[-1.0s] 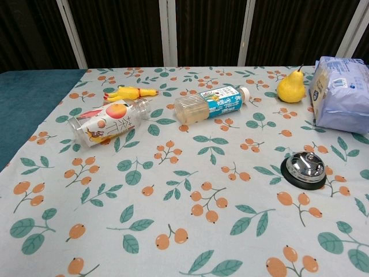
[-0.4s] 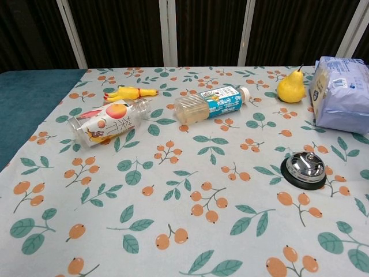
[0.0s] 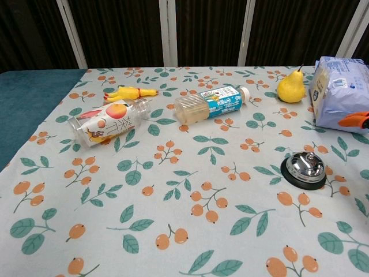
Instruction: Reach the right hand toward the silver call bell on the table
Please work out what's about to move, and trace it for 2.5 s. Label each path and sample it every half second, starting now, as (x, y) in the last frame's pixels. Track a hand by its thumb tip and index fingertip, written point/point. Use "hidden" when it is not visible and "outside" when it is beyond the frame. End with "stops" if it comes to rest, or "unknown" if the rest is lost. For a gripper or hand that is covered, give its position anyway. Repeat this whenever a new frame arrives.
right robot hand: (368, 178)/(337, 123) (352, 195)/(315, 142) (345, 199)/(310, 147) (346, 206)/(309, 151) (355, 189)/(322, 132) (368, 155)/(342, 99)

